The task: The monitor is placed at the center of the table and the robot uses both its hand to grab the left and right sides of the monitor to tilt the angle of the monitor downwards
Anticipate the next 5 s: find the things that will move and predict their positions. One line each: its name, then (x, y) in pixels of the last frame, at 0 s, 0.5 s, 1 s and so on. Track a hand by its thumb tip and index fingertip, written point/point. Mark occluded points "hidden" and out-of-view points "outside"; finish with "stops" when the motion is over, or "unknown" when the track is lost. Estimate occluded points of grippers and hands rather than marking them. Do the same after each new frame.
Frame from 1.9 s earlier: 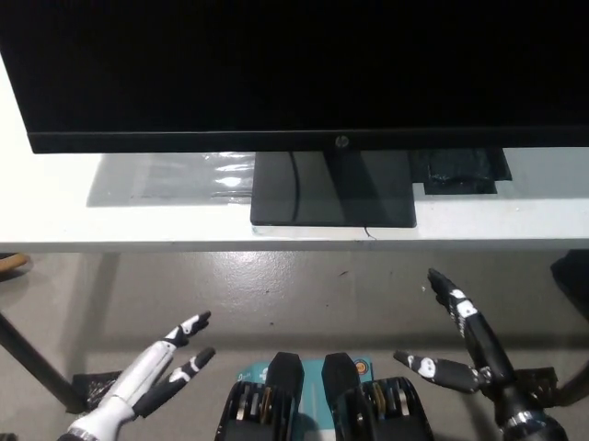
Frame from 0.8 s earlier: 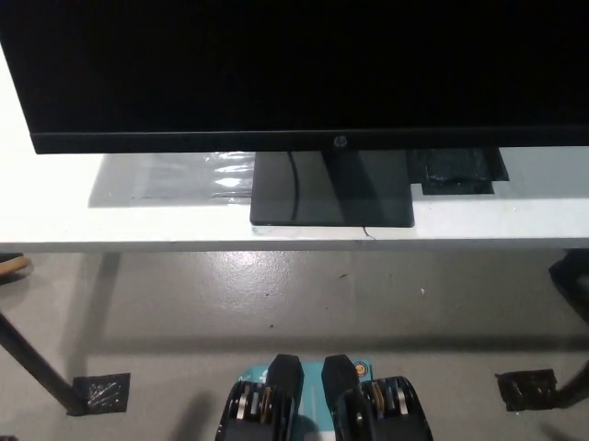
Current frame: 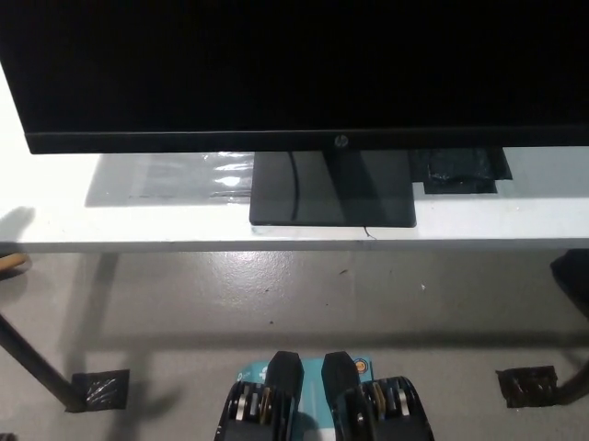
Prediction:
black HP monitor: (310, 86) (309, 86) (303, 86) (300, 87) (298, 89) (294, 90) (294, 89) (306, 89) stops
left robot hand: outside outside outside outside outside outside outside (5, 81)/(0, 55) (6, 82)/(0, 57) (11, 86)/(0, 60) (13, 102)/(2, 69)

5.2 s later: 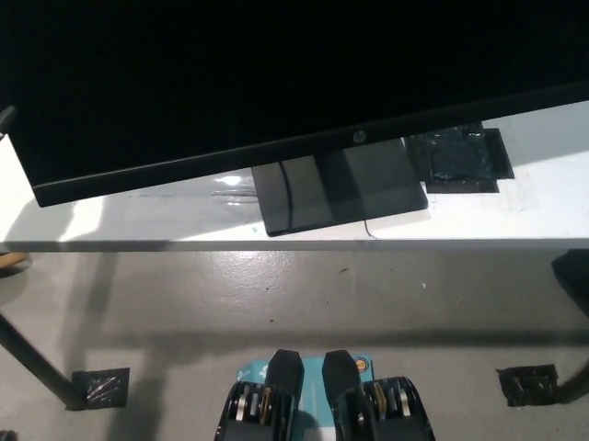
black HP monitor: (310, 90) (310, 90) (310, 90) (308, 90) (305, 90) (309, 88) (313, 83) (317, 73) (307, 68) (312, 68) (324, 71)
left robot hand: (13, 109)/(4, 74) (18, 111)/(7, 74) (21, 113)/(10, 74) (29, 116)/(16, 73) (45, 109)/(27, 66) (62, 96)/(36, 54) (77, 86)/(45, 45) (89, 72)/(53, 28) (67, 72)/(30, 27) outside outside
right robot hand: outside outside outside (587, 142)/(575, 124) outside outside outside (584, 62)/(587, 23) (574, 62)/(583, 22) outside outside

